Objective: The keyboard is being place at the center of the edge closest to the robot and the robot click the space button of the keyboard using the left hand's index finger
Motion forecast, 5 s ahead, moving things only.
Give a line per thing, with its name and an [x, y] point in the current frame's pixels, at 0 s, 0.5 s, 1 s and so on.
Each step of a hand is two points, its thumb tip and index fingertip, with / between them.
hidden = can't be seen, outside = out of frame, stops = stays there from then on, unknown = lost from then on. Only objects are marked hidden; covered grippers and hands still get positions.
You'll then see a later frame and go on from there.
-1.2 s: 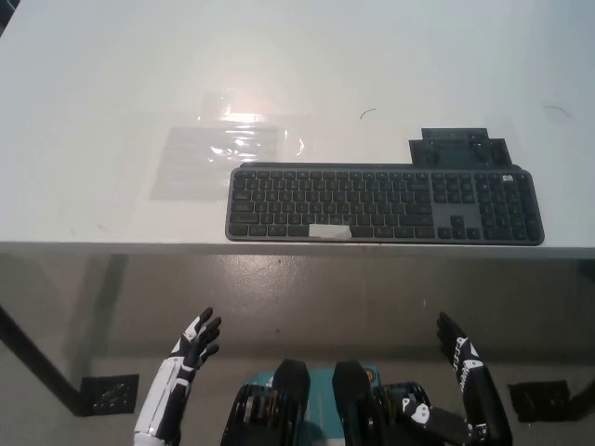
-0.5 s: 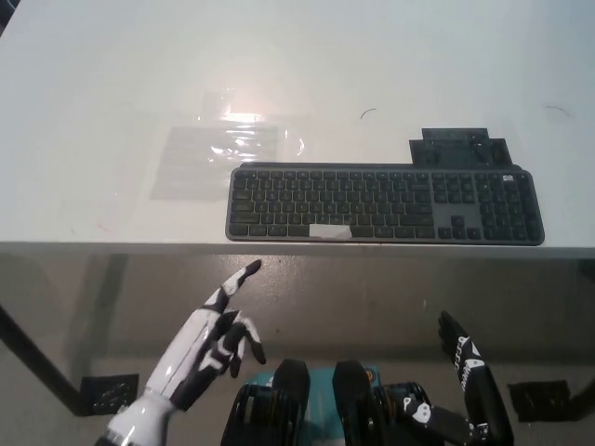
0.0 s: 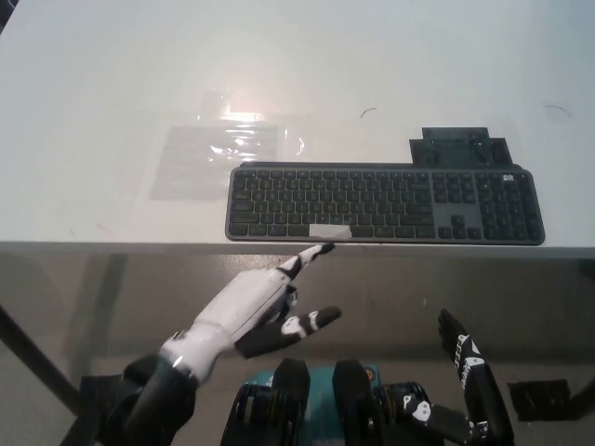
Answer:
left robot hand: [339, 311]/[333, 245] [344, 292]/[326, 239] [333, 283]/[309, 240] [337, 272]/[311, 232] [350, 258]/[322, 222] [364, 256]/[337, 223] [374, 280]/[349, 235] [364, 323]/[356, 259] [297, 357]/[319, 281] [226, 372]/[260, 326] [197, 359]/[226, 320]
right robot hand: [388, 391]/[443, 310] [388, 381]/[443, 298] [389, 379]/[443, 296] [389, 378]/[443, 296] [388, 375]/[442, 292] [388, 363]/[441, 280] [391, 361]/[443, 277] [392, 367]/[443, 283] [392, 372]/[443, 289] [388, 375]/[440, 291] [383, 375]/[434, 288]

